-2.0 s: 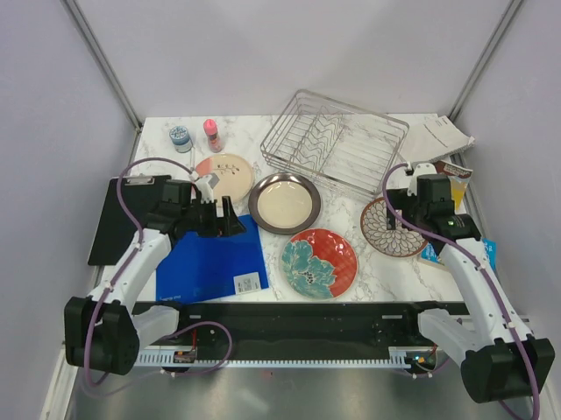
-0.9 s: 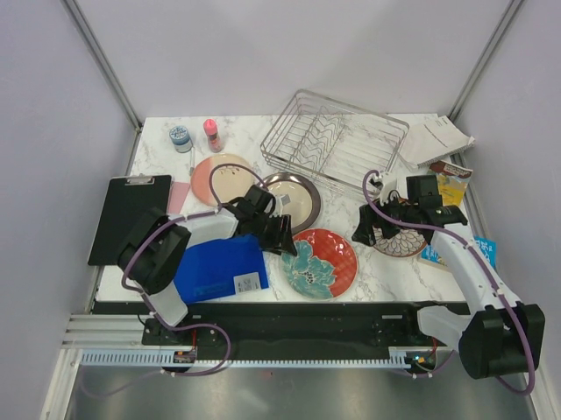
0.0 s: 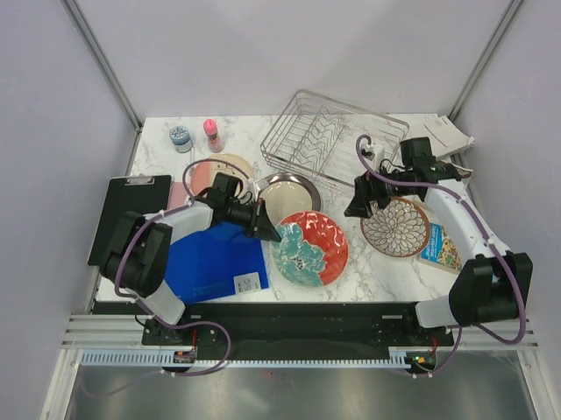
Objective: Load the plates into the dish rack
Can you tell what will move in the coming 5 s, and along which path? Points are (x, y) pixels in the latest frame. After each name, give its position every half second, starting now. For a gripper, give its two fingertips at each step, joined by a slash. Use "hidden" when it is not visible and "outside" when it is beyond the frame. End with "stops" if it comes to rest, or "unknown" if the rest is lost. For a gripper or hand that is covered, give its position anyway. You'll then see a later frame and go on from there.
red plate with teal flower: (309, 249) (310, 235) (313, 221) (313, 220) (307, 179) (322, 105) (318, 86) (342, 77) (332, 86) (333, 98) (328, 105)
robot's left gripper: (281, 239)/(281, 239) (280, 225)/(280, 225) (283, 211)/(283, 211) (284, 209)/(284, 209) (266, 182)/(272, 184) (236, 188)/(249, 192) (236, 198)/(249, 200) (237, 204)/(250, 204) stops
robot's right gripper: (345, 214)/(358, 200) (330, 220)/(338, 209) (329, 226)/(334, 218) (332, 222)/(334, 219) (327, 170)/(328, 169) (342, 105)/(343, 104) (337, 89)/(338, 88) (360, 77)/(361, 76) (349, 86)/(350, 85) (351, 95)/(352, 94) (343, 101)/(351, 92)

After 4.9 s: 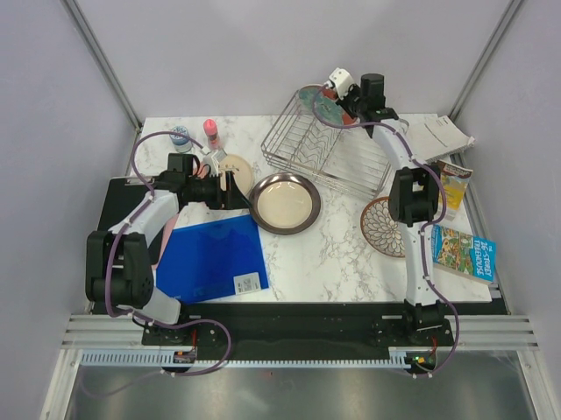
cream plate with dark rim: (285, 203) (285, 203) (285, 203) (285, 203) (288, 205) (294, 219) (297, 221) (298, 215) (296, 183) (307, 121) (319, 95)
robot's left gripper: (238, 205)/(251, 205) (235, 203)/(249, 203) (247, 203)/(262, 203) (246, 195)/(257, 193) (260, 208)/(264, 206) (270, 212)/(270, 212) (269, 208)/(269, 208) (269, 202)/(269, 202) (268, 196)/(270, 196) (236, 183)/(242, 184) (238, 198)/(244, 199)
robot's right gripper: (345, 102)/(348, 99) (349, 80)/(364, 66) (353, 91)/(374, 75) (339, 173)/(357, 167) (338, 181)/(356, 176) (335, 190)/(351, 185) (327, 203)/(338, 196) (317, 207)/(321, 203) (317, 188)/(317, 188) (332, 97)/(332, 96) (338, 92)/(338, 92)

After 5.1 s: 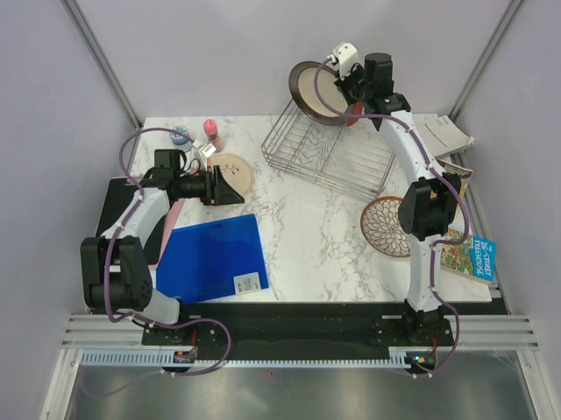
cream plate with dark rim: (322, 93) (323, 83) (320, 93) (319, 95) (322, 96) (325, 105) stops
robot's left gripper: (238, 199)/(244, 200) (238, 200)/(244, 200) (238, 201)/(244, 201) (239, 203)/(245, 202) (240, 203)/(245, 202) (232, 188)/(241, 186) (217, 178)/(229, 173) (203, 194)/(216, 186) (198, 197)/(201, 195) (192, 200)/(201, 193) (193, 202)/(201, 194)
robot's right gripper: (340, 85)/(340, 84) (341, 70)/(341, 70) (338, 84)/(338, 83) (334, 84)/(335, 83) (339, 84)/(339, 84) (338, 98)/(338, 98) (341, 90)/(356, 73) (341, 77)/(364, 60) (274, 150)/(276, 148) (242, 170)/(243, 168) (240, 193)/(241, 191)

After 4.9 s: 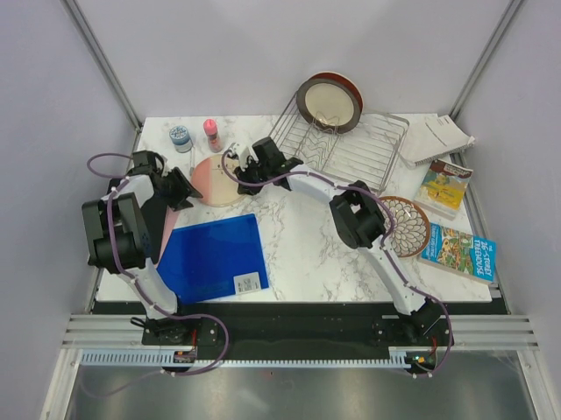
pink and cream plate: (222, 180) (233, 187) (243, 189) (250, 190) (256, 199) (258, 204) (258, 204) (257, 202) (256, 200) (252, 192) (290, 92)
blue plastic folder: (210, 259) (210, 259) (210, 262) (210, 262) (206, 270) stops
robot's left gripper: (193, 204)/(201, 196) (197, 200)/(208, 192) (213, 199)/(222, 192) (221, 196)/(221, 196) (227, 202)/(227, 202) (228, 206)/(228, 206) (229, 206)/(229, 206) (223, 207)/(223, 207) (228, 206)/(228, 206) (226, 205)/(230, 202) (211, 185)/(220, 187)
robot's right gripper: (239, 192)/(241, 190) (255, 203)/(256, 201) (260, 213)/(267, 203) (294, 207)/(302, 206) (285, 211)/(293, 214) (275, 200)/(288, 202) (288, 207)/(304, 208) (273, 202)/(282, 203) (258, 214)/(263, 216) (260, 201)/(262, 200) (299, 105)/(301, 102)

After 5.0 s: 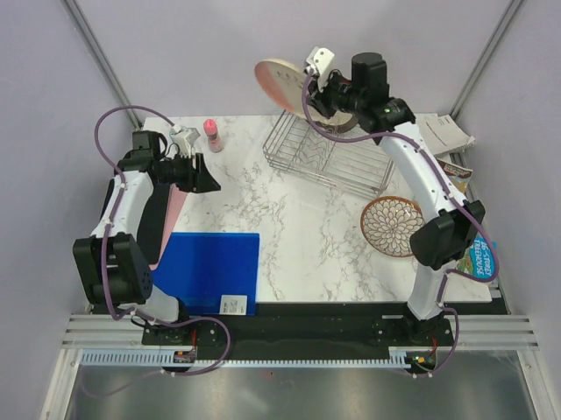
pink and cream plate: (290, 90) (308, 104) (313, 103) (313, 109) (312, 109) (320, 105) (318, 106) (317, 110) stops
robot's left gripper: (211, 186)/(220, 187) (222, 200)/(222, 200) (227, 203)/(227, 203) (227, 204)/(227, 204) (227, 206)/(228, 206) (227, 207)/(228, 207) (227, 208)/(228, 208) stops
robot's right gripper: (304, 100)/(305, 97) (322, 106)/(323, 103) (327, 105)/(328, 102) (327, 112)/(328, 110) (326, 112)/(327, 110) (334, 106)/(335, 103) (332, 107)/(333, 104) (331, 115)/(332, 112) (330, 116)/(331, 113) (326, 118)/(327, 115) (326, 114)/(327, 112)

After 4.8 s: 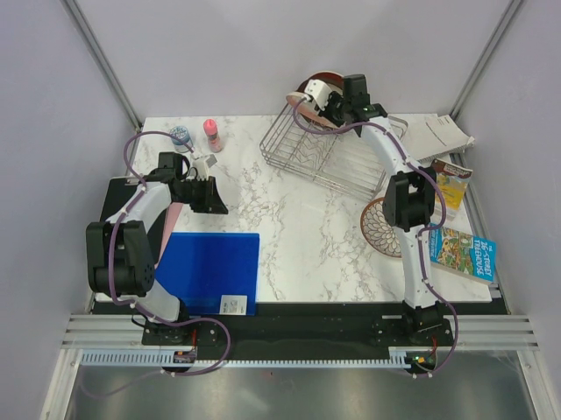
red plate with teal flower: (327, 99) (329, 99) (328, 99) (329, 99) (331, 99) (331, 99) (332, 99) (332, 99) (327, 102) (308, 102) (292, 113)
cream plate with dark rim: (326, 106) (327, 105) (327, 105) (328, 105) (331, 103) (330, 105) (330, 105) (331, 105) (326, 108) (306, 107) (289, 118)
pink and cream plate: (314, 111) (313, 108) (313, 108) (326, 113) (326, 113) (326, 113) (327, 113) (327, 114) (323, 116) (303, 115) (285, 124)
wire dish rack: (333, 144) (333, 144) (333, 144) (335, 144) (336, 144) (337, 144) (337, 144) (337, 144) (334, 145) (319, 145) (300, 159)
robot's left gripper: (226, 211)/(228, 211) (226, 213)/(228, 213) (226, 213)/(228, 213) (231, 216)/(233, 216) (236, 221)/(238, 221) (236, 219)/(242, 220) (306, 168)/(313, 175) (336, 166)/(342, 178) (341, 180)/(342, 183) (325, 185)/(325, 185) (281, 193)/(281, 193)
robot's right gripper: (327, 115)/(328, 112) (325, 112)/(327, 110) (326, 113)/(328, 111) (341, 120)/(342, 118) (340, 120)/(348, 110) (343, 125)/(360, 104) (385, 121)/(411, 101) (406, 145)/(436, 126) (405, 158)/(433, 139) (399, 162)/(425, 144) (391, 167)/(414, 149)

